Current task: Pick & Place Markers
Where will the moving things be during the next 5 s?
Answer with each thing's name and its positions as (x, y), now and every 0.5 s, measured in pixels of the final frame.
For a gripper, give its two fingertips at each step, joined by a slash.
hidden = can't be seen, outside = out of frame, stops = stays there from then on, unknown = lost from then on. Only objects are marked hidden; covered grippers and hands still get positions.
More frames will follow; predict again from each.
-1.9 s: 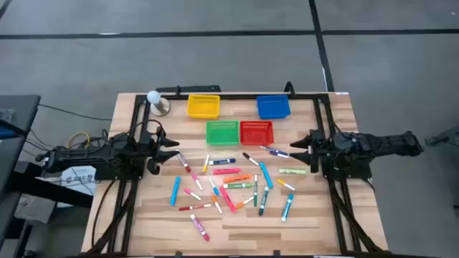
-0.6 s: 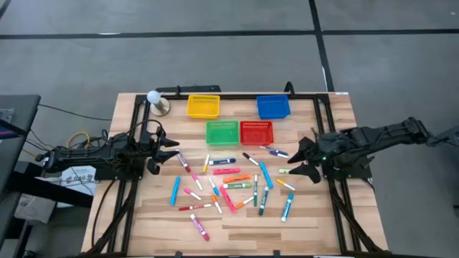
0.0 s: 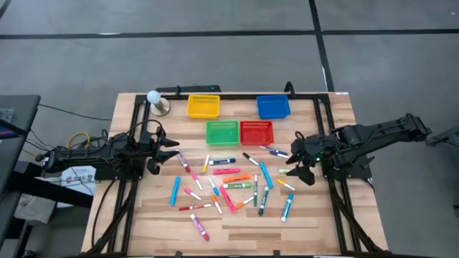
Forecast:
white marker with yellow cap: (285, 184) (285, 184) (285, 184) (285, 184) hidden hidden hidden hidden hidden (242, 161) (235, 158)
robot's right gripper: (287, 174)/(286, 165) (283, 175)/(283, 165) (289, 184)/(290, 174) (291, 190)/(292, 180) (285, 192)/(288, 182) (286, 189)/(288, 182) (286, 187)/(287, 185) (281, 189)/(281, 188) (278, 176)/(278, 175) (244, 164)/(244, 163) (237, 159)/(237, 158)

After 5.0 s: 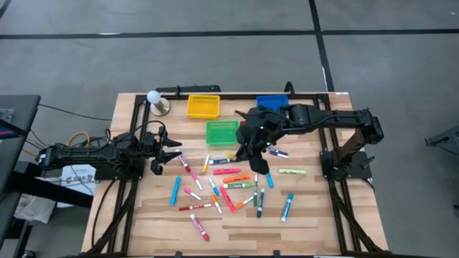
white marker with yellow cap: (235, 158) hidden hidden hidden (272, 98) (273, 105) (272, 106) (271, 108) hidden hidden (271, 109)
robot's right gripper: (237, 159)/(237, 158) (259, 110)/(259, 108) (279, 81)/(279, 79) (273, 87)/(273, 86) (274, 102)/(274, 101) (275, 108)/(275, 107) (272, 108)/(272, 107) (272, 108)/(273, 105) (268, 122)/(268, 119) (262, 145)/(263, 143) (259, 156)/(260, 153)

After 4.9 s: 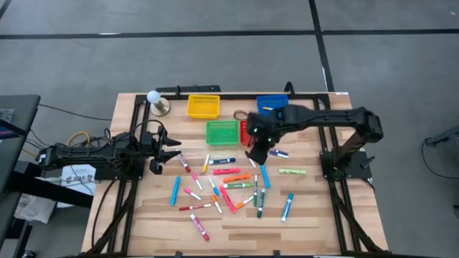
robot's right gripper: (257, 152)/(259, 149) (282, 158)/(283, 154) (282, 158)/(283, 154) (282, 161)/(283, 158) (281, 158)/(282, 155) (279, 157)/(280, 153) (278, 156)/(279, 153) (278, 158)/(279, 154) (278, 158)/(278, 158) (280, 162)/(280, 161) (281, 156)/(281, 156)

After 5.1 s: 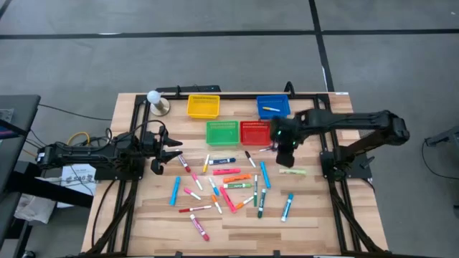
robot's right gripper: (279, 151)/(279, 150) (281, 111)/(281, 110) (278, 87)/(279, 86) (274, 94)/(275, 93) (273, 103)/(273, 103) (273, 106)/(273, 105) (272, 107)/(272, 106) (272, 108)/(273, 105) (270, 99)/(271, 96) (269, 106)/(270, 103) (264, 124)/(265, 120)

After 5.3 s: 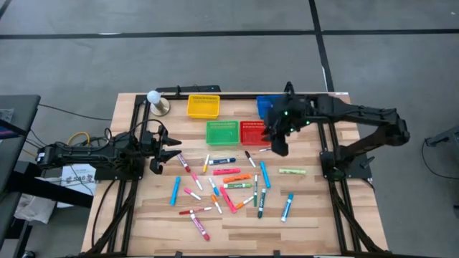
robot's right gripper: (262, 140)/(262, 136) (253, 155)/(255, 150) (251, 162)/(255, 155) (248, 163)/(253, 157) (248, 164)/(254, 159) (248, 165)/(252, 160) (249, 163)/(251, 162) (247, 160)/(247, 159) (250, 154)/(250, 153) (251, 132)/(251, 131) (268, 94)/(268, 93)

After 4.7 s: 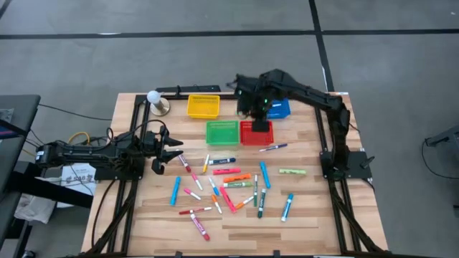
robot's left gripper: (185, 144)/(184, 152) (185, 144)/(184, 152) (185, 144)/(184, 152) (185, 144)/(183, 152) (184, 144)/(183, 152) (184, 144)/(183, 151) (184, 144)/(183, 151) (184, 144)/(183, 151) (181, 141)/(180, 149) (179, 145)/(175, 152) (199, 150)/(195, 157)
robot's right gripper: (256, 115)/(256, 114) (276, 87)/(276, 86) (277, 101)/(277, 100) (274, 106)/(274, 105) (274, 110)/(274, 109) (274, 110)/(274, 107) (272, 103)/(273, 99) (269, 98)/(271, 93) (280, 113)/(281, 109) (277, 136)/(277, 133) (278, 151)/(277, 147)

